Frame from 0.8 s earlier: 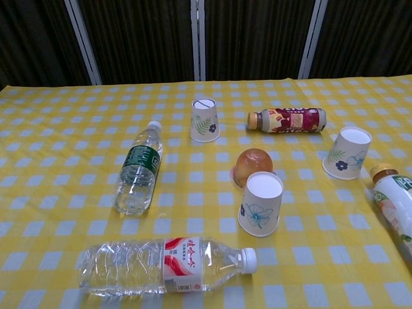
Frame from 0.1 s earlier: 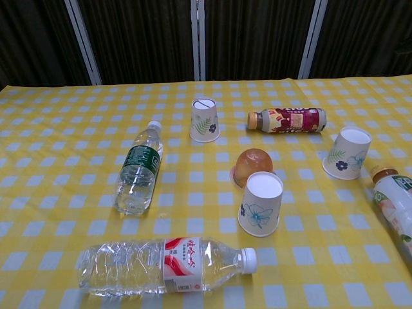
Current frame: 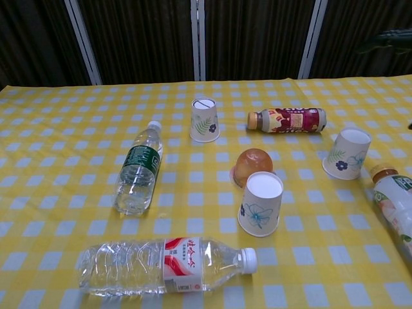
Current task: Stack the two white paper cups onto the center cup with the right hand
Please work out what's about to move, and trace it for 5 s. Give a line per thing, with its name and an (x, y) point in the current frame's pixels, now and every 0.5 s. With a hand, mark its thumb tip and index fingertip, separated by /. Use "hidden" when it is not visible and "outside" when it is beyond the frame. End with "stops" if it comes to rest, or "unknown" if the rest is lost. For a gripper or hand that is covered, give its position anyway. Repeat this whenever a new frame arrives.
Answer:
white floral paper cup with black line on its base: (205, 120) (205, 120) (205, 121) (204, 117) (199, 92) (216, 86) (272, 134) (283, 160) (277, 171) (265, 190) (263, 195)
right robot hand: (409, 127)/(356, 52) (305, 125)/(268, 68) (219, 122)/(197, 85) (207, 115)/(198, 94) (205, 89)/(195, 66) (226, 82)/(208, 57) (286, 128)/(255, 107) (300, 155)/(266, 134) (304, 164)/(260, 136) (307, 171)/(256, 138) (336, 124)/(287, 87)

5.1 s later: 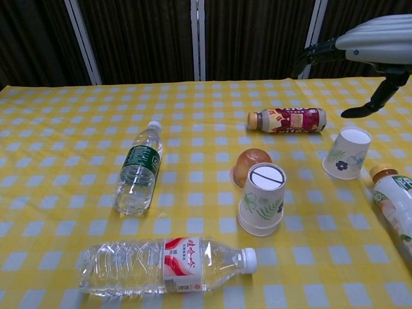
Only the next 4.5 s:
white floral paper cup: (347, 153) (347, 153) (347, 153) (345, 154) (340, 150) (326, 115) (299, 136) (266, 158) (268, 157) (265, 177)
right robot hand: (342, 115)/(293, 77) (369, 137)/(326, 101) (372, 150)/(337, 121) (364, 152)/(338, 132) (357, 145)/(335, 126) (347, 111)/(322, 89) (324, 130)/(289, 109) (289, 153)/(253, 133) (290, 152)/(255, 131) (299, 153)/(252, 126)

